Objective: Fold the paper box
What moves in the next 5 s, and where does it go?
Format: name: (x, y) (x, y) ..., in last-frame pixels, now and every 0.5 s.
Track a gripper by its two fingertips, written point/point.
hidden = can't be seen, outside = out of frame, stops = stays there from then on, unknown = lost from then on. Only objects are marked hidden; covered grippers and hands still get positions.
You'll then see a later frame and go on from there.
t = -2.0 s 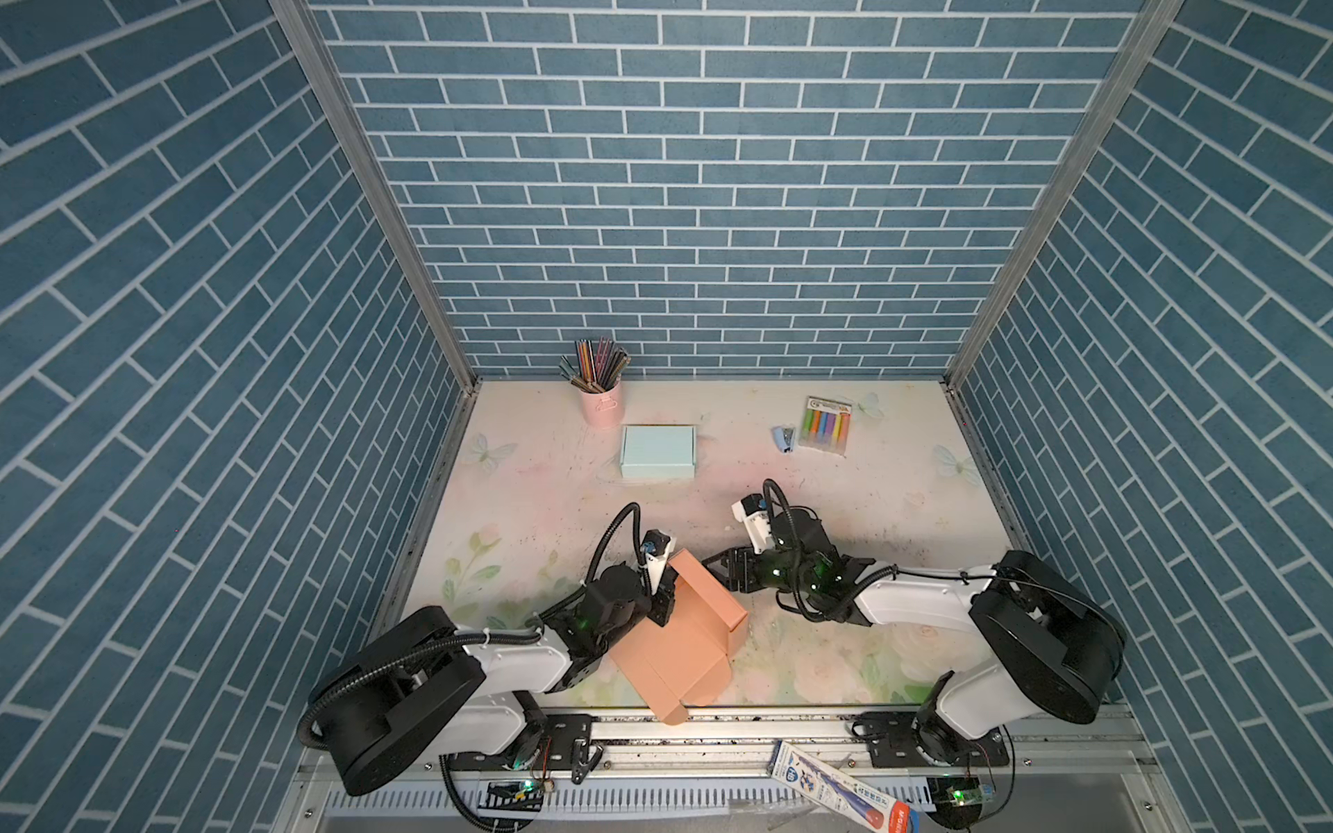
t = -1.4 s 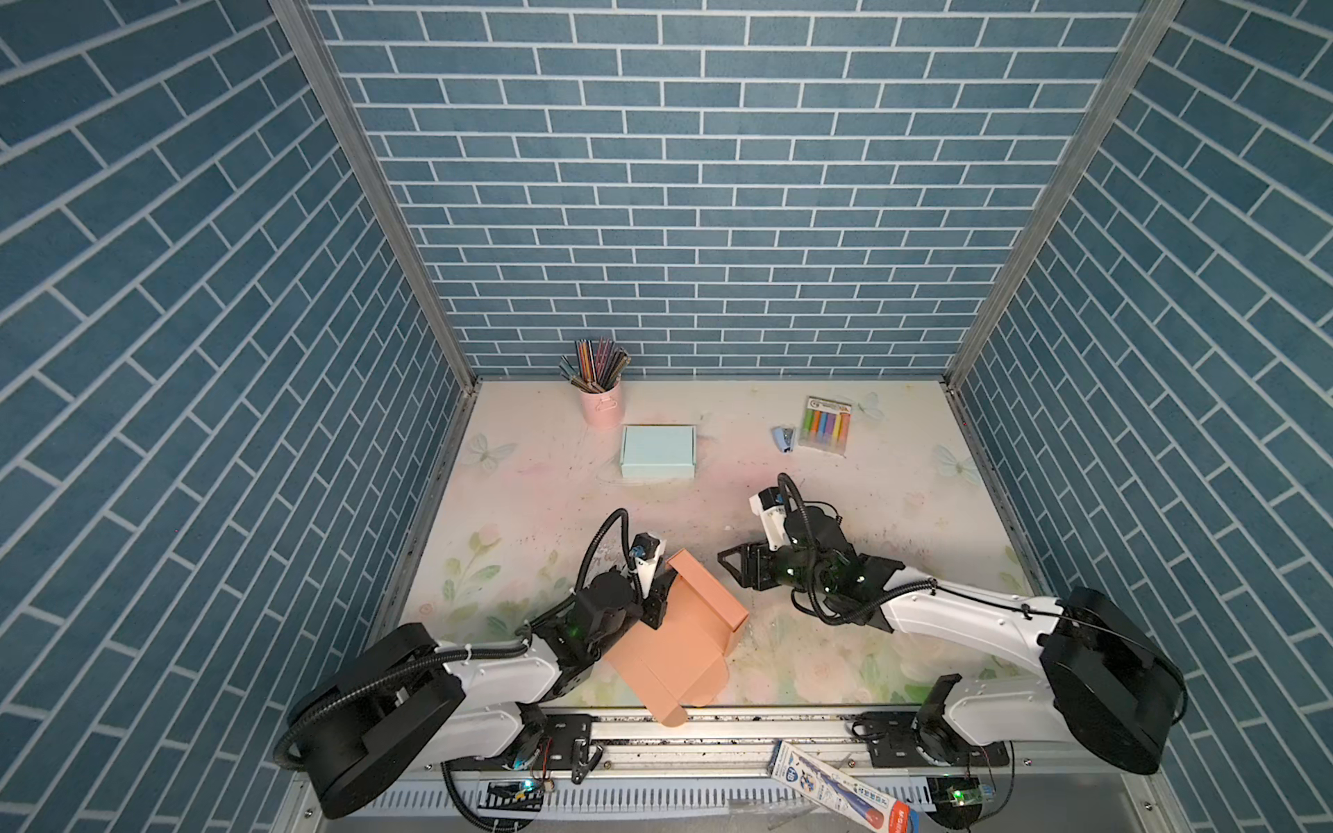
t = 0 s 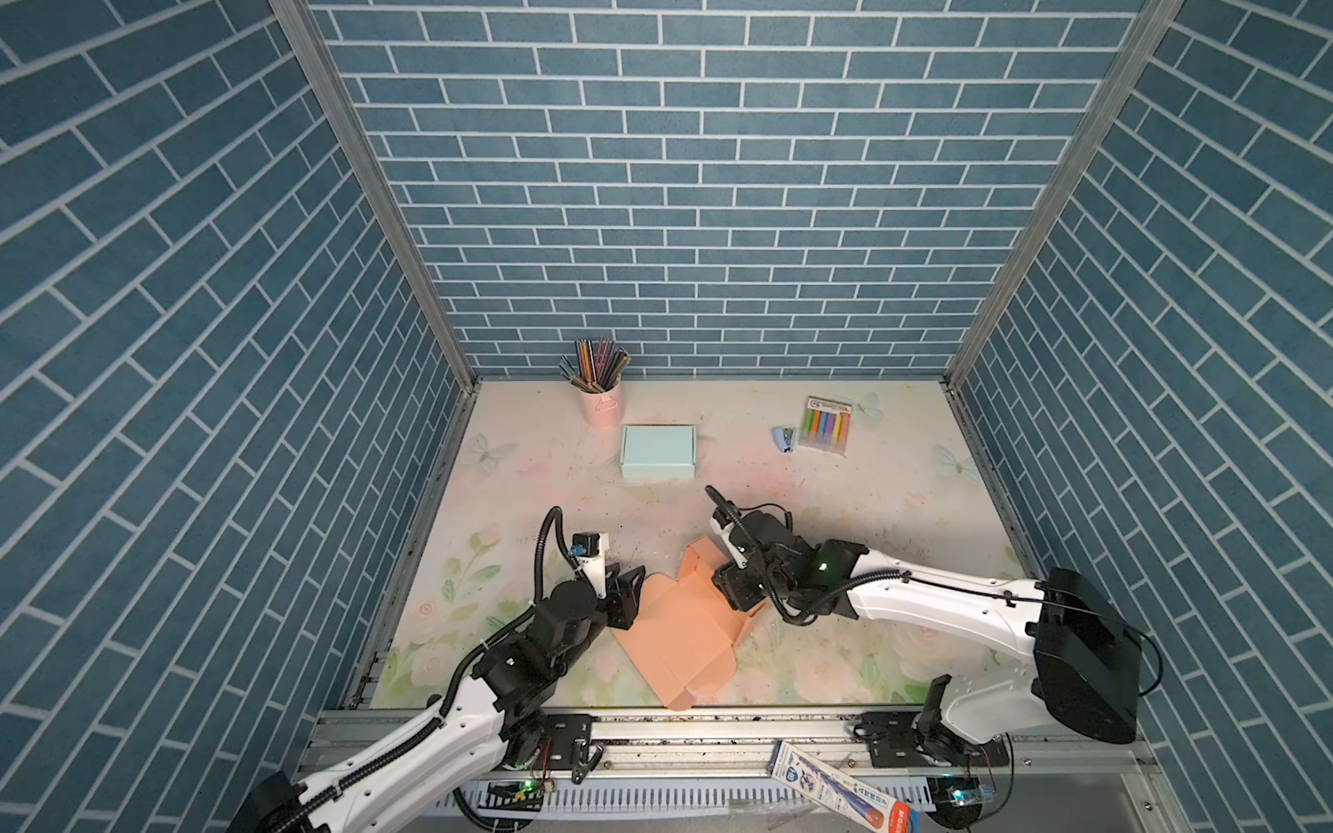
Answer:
orange paper box: (689, 621) (711, 603) (733, 585) (746, 575) (746, 575) (746, 575) (748, 576) (738, 565) (707, 537) (711, 562) (711, 577)
robot's left gripper: (620, 566)/(643, 569) (620, 551)/(647, 553) (625, 560)/(667, 564) (651, 585)/(687, 588) (681, 591)/(708, 591) (690, 582)/(699, 580) (693, 578)/(696, 577) (692, 566)/(693, 565) (672, 525)/(673, 525) (688, 532)/(689, 533) (692, 544)/(693, 545)
robot's right gripper: (714, 580)/(739, 563) (749, 563)/(771, 554) (778, 555)/(796, 554) (784, 552)/(798, 554) (783, 553)/(797, 555) (783, 556)/(797, 557) (782, 555)/(798, 555) (787, 556)/(804, 550) (793, 556)/(812, 547) (774, 568)/(789, 528) (741, 531)/(753, 489)

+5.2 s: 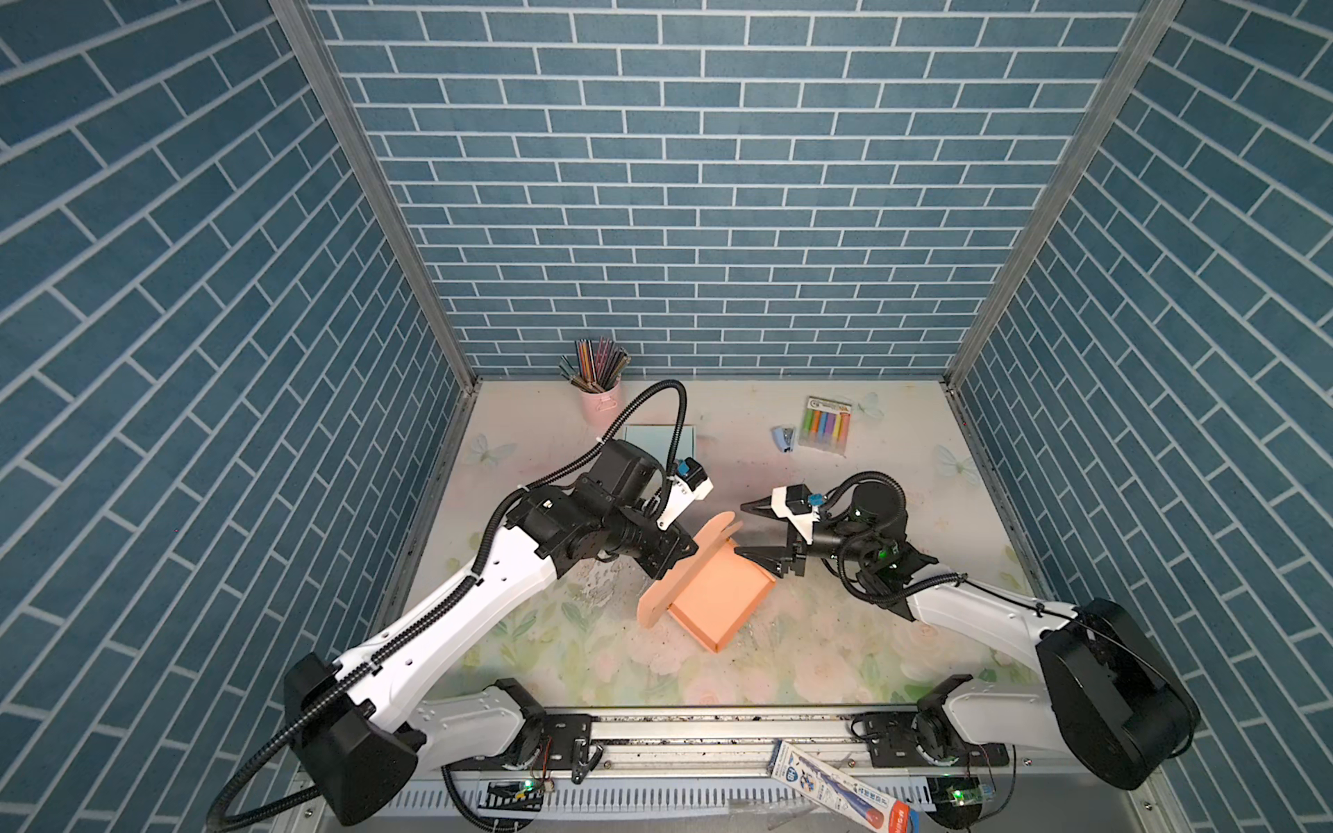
orange paper box: (710, 583) (706, 589) (707, 592) (700, 587) (718, 558) (721, 550) (721, 550) (721, 550) (720, 549) (715, 547) (709, 542)
robot's left gripper: (694, 548)/(696, 550) (691, 548)/(693, 549) (690, 549)/(691, 550) (682, 540)/(693, 549) (638, 524)/(676, 541) (644, 531)/(677, 538) (653, 530)/(677, 536) (659, 539)/(672, 543) (663, 542)/(665, 543) stops
robot's right gripper: (735, 548)/(741, 509) (729, 552)/(732, 529) (728, 547)/(729, 537) (729, 538)/(729, 537) (756, 520)/(756, 519) stops

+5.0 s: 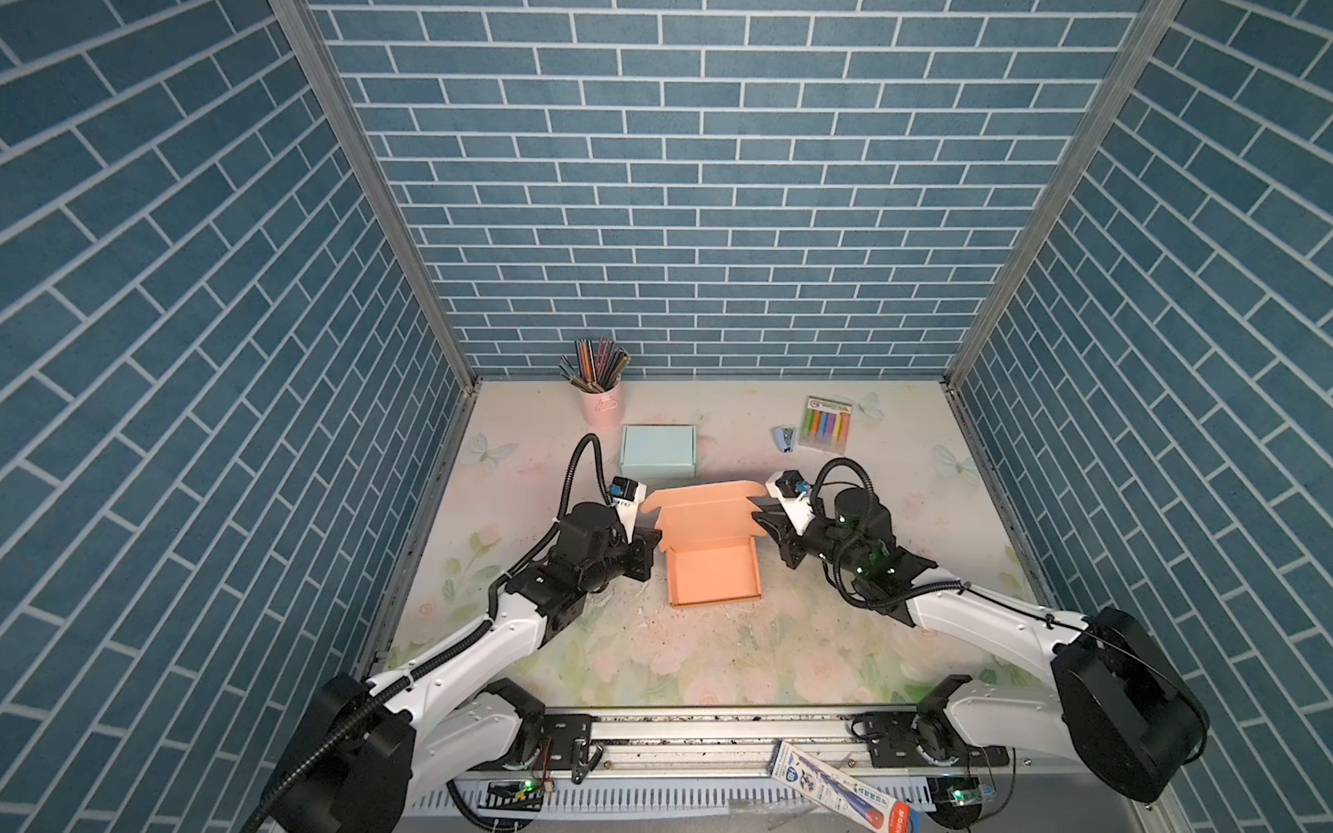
orange paper box: (708, 541) (708, 540) (703, 536) (698, 529) (704, 534) (708, 542) (705, 554) (703, 567) stops
robot's left gripper: (660, 534)/(661, 534) (659, 533)/(660, 533) (658, 529)/(658, 529) (661, 518)/(661, 518) (664, 531)/(665, 531) (667, 541)/(668, 541) (661, 549)/(662, 549) (660, 559)/(660, 559) (662, 565)/(662, 565) (664, 567)/(669, 569) (658, 545)/(670, 549)
robot's right gripper: (752, 515)/(756, 511) (754, 517)/(757, 514) (746, 513)/(748, 511) (739, 513)/(742, 509) (734, 512)/(740, 507) (738, 520)/(744, 515) (736, 539)/(741, 533) (737, 551)/(742, 546) (744, 557)/(750, 552) stops

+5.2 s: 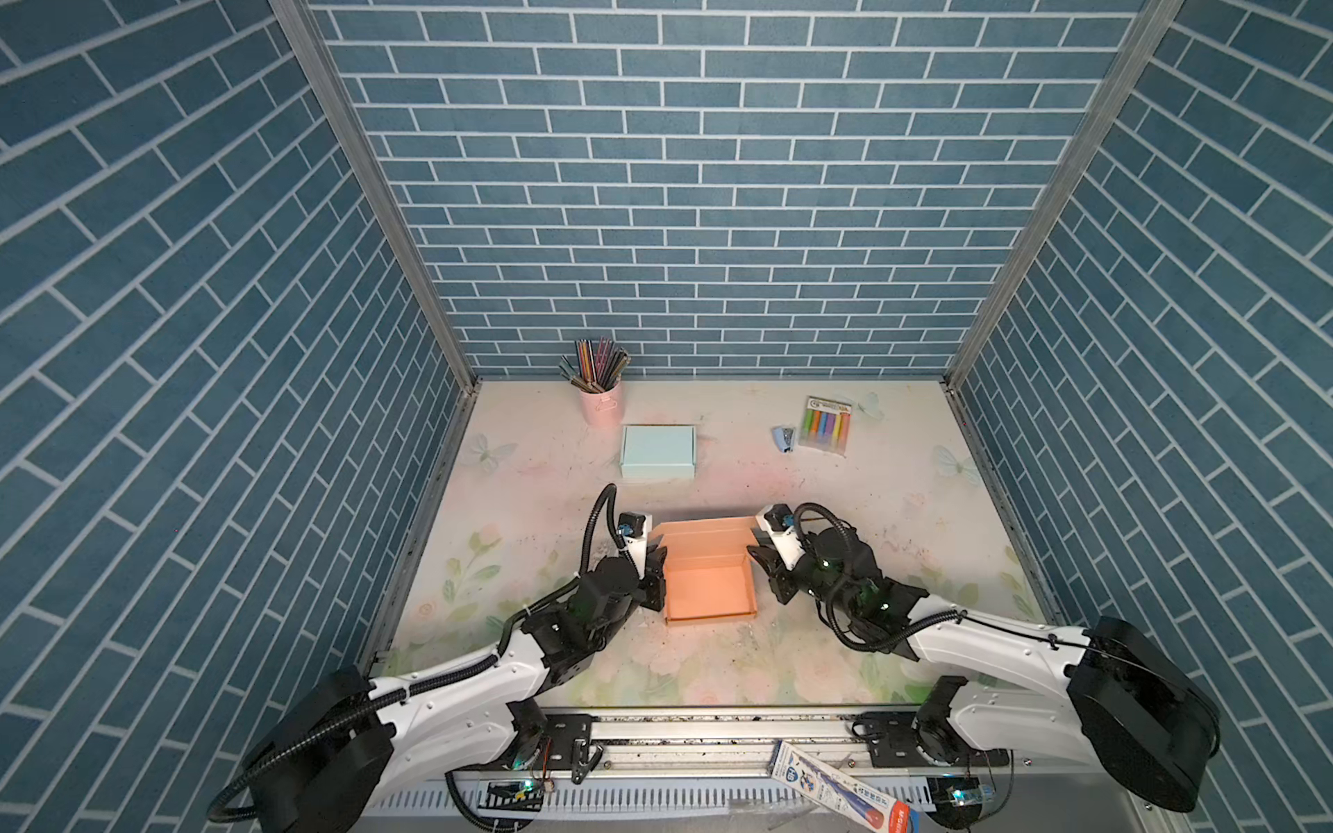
orange paper box: (708, 571) (709, 569) (716, 540) (724, 508) (727, 507) (728, 520) (733, 531) (739, 541) stops
robot's left gripper: (658, 548)/(666, 550) (664, 551)/(666, 552) (668, 533)/(669, 534) (686, 486)/(687, 486) (687, 485)/(688, 485) (688, 503)/(689, 503) (694, 511)/(696, 511) (698, 521)/(699, 522) stops
robot's right gripper: (748, 549)/(754, 543) (747, 539)/(751, 536) (750, 521)/(752, 519) (758, 473)/(763, 471) (758, 483)/(763, 481) (759, 492)/(764, 490) (767, 513)/(773, 511) (772, 519)/(778, 517) (775, 529)/(784, 524) (767, 535)/(781, 529) (778, 544)/(792, 540)

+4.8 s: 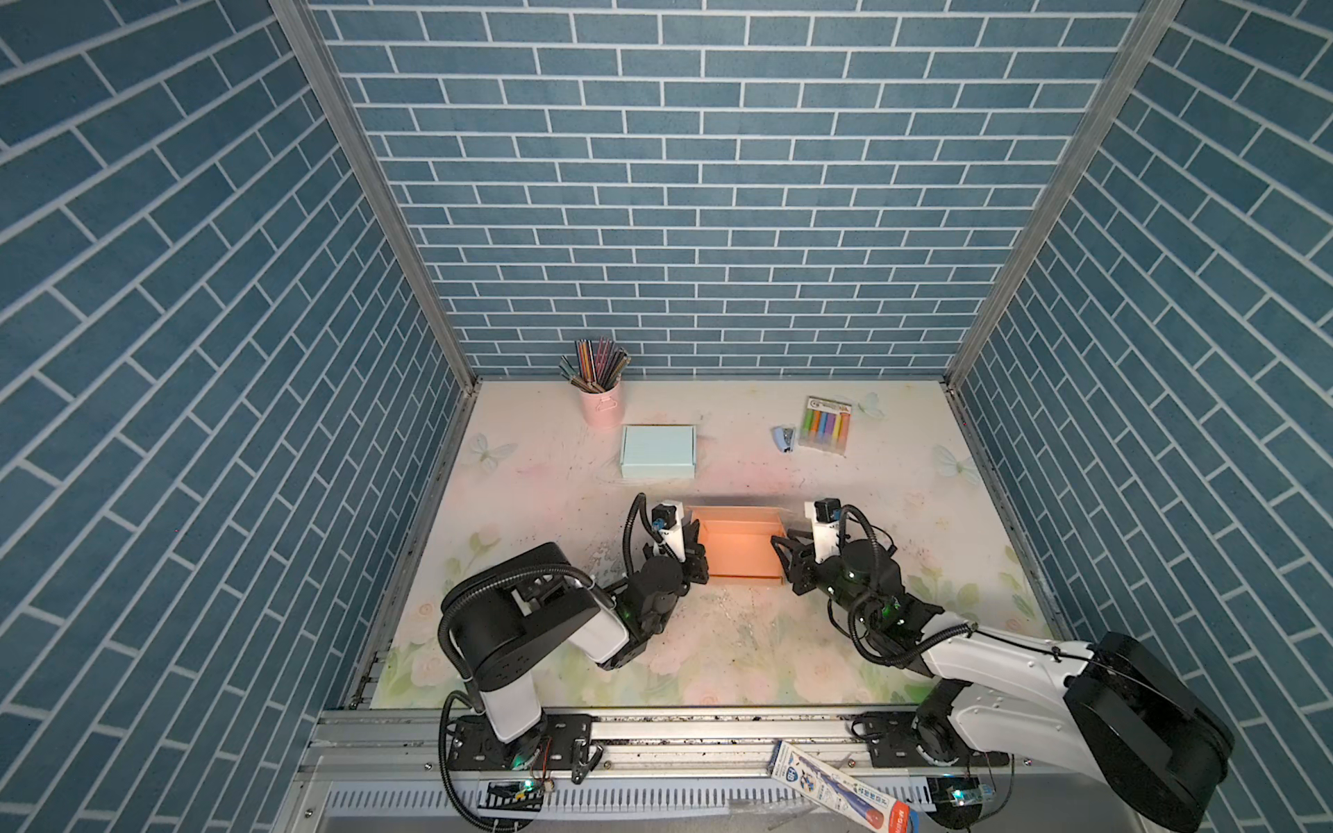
orange paper box: (742, 544) (742, 544) (743, 549) (745, 553) (745, 554) (745, 558) (750, 567) (749, 571) (746, 573) (741, 564) (739, 565)
robot's left gripper: (697, 523)/(697, 524) (698, 523)/(699, 523) (700, 524)/(701, 524) (704, 524)/(705, 524) (705, 524)/(706, 524) (704, 531)/(705, 531) (709, 538)/(710, 538) (707, 551)/(709, 551) (702, 553)/(715, 559) (686, 565)/(717, 580) (683, 598)/(722, 624)
robot's right gripper: (772, 539)/(787, 534) (793, 550)/(805, 546) (806, 540)/(817, 539) (788, 550)/(796, 549) (781, 548)/(788, 547) (784, 549)/(792, 548) (791, 557)/(799, 556) (791, 562)/(799, 560) (815, 536)/(825, 536) (753, 529)/(762, 525) (739, 550)/(747, 545)

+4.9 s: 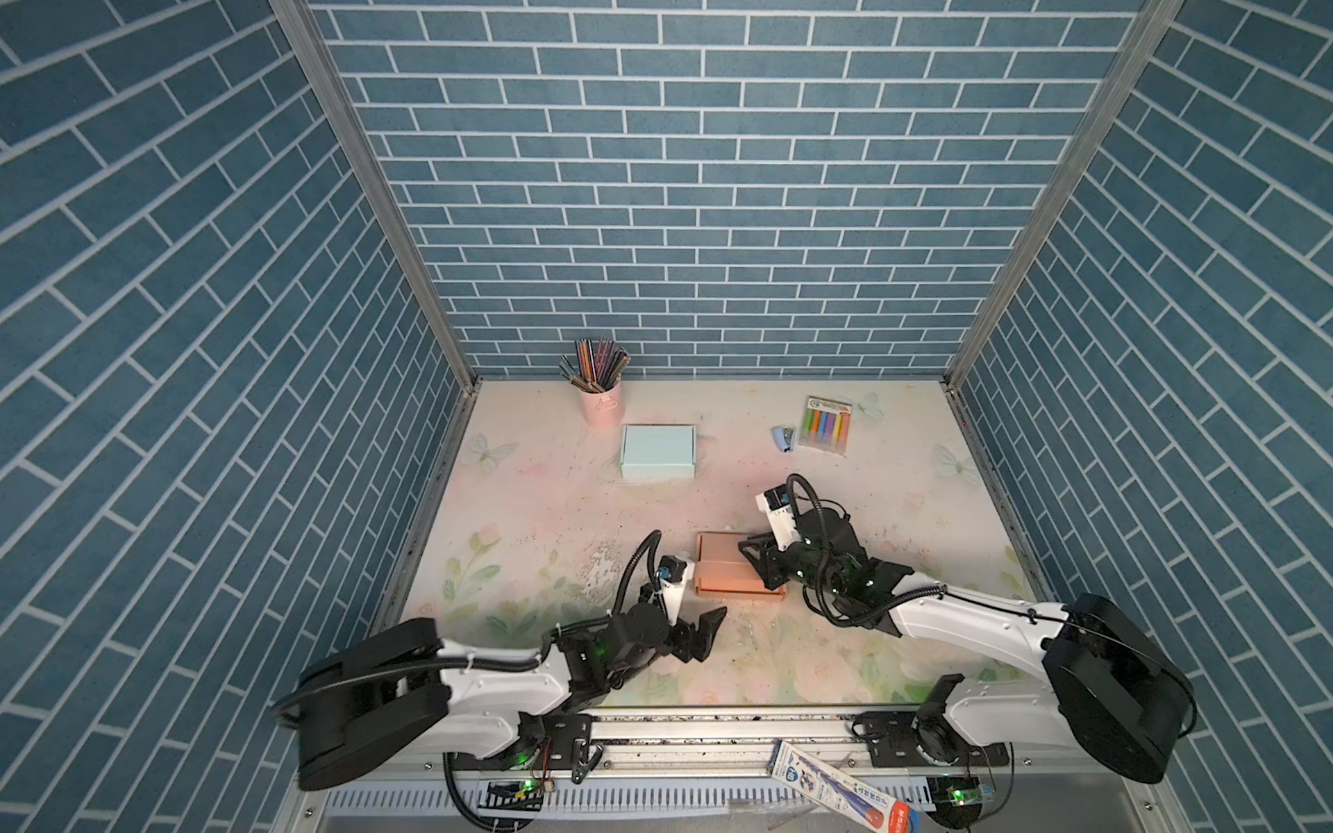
robot's left gripper: (685, 588)/(724, 611) (660, 552)/(703, 566) (685, 543)/(716, 553) (689, 559)/(713, 567) (692, 561)/(713, 568) (693, 564)/(711, 570) (688, 571)/(703, 575) (678, 569)/(697, 575) (675, 582)/(701, 590) (676, 593)/(703, 601) (682, 596)/(708, 603)
robot's right gripper: (739, 546)/(748, 541) (735, 559)/(742, 555) (735, 559)/(742, 555) (752, 554)/(764, 549) (779, 572)/(792, 572) (770, 577)/(781, 577) (764, 569)/(774, 568) (760, 560)/(778, 559) (763, 571)/(789, 566) (758, 596)/(785, 589) (754, 599)/(781, 593)

